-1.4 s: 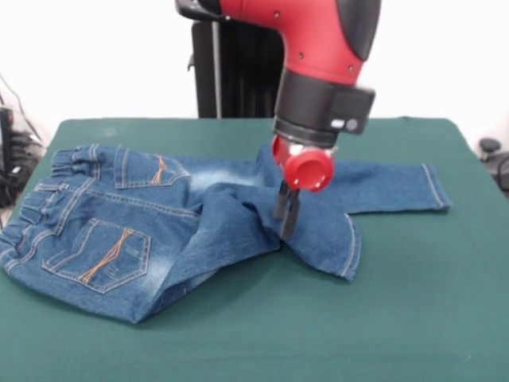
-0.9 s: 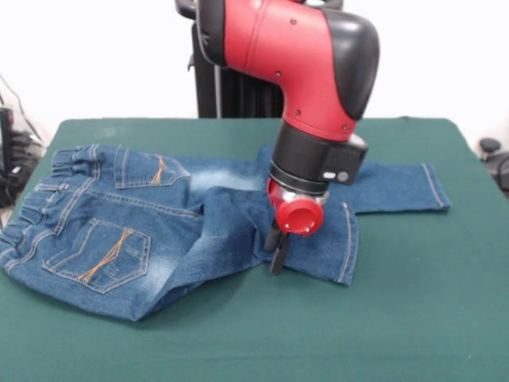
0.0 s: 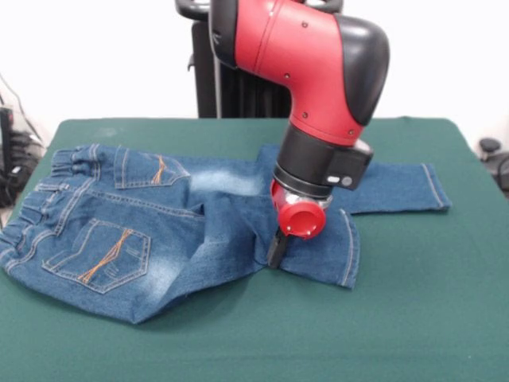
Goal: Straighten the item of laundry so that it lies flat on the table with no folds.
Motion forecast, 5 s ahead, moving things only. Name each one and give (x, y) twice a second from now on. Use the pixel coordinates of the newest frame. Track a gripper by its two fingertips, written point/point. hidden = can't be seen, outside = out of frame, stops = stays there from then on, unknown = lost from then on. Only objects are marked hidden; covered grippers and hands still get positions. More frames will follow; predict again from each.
blue denim jeans: (189, 225) (190, 226) (192, 229) (197, 236) (204, 243) (210, 247) (219, 248) stops
gripper: (268, 265)/(268, 264) (269, 266)/(269, 266) (270, 280)/(270, 280) (280, 300)/(280, 300) (300, 325)/(300, 325) (344, 326)/(344, 326) (403, 322)/(403, 322) (412, 324)/(412, 324) stops

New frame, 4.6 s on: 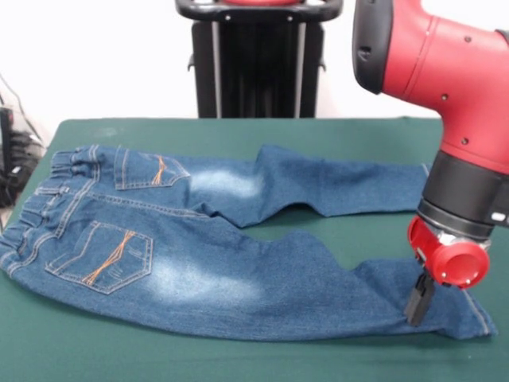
blue denim jeans: (223, 250) (222, 249) (220, 248) (220, 256) (221, 258) stops
gripper: (412, 324)/(412, 324) (411, 321)/(411, 321) (404, 295)/(404, 295) (408, 262)/(405, 253) (412, 263)/(407, 248) (407, 267)/(402, 251) (403, 309)/(394, 287) (397, 363)/(393, 337) (407, 379)/(407, 352) outside/(449, 358) outside

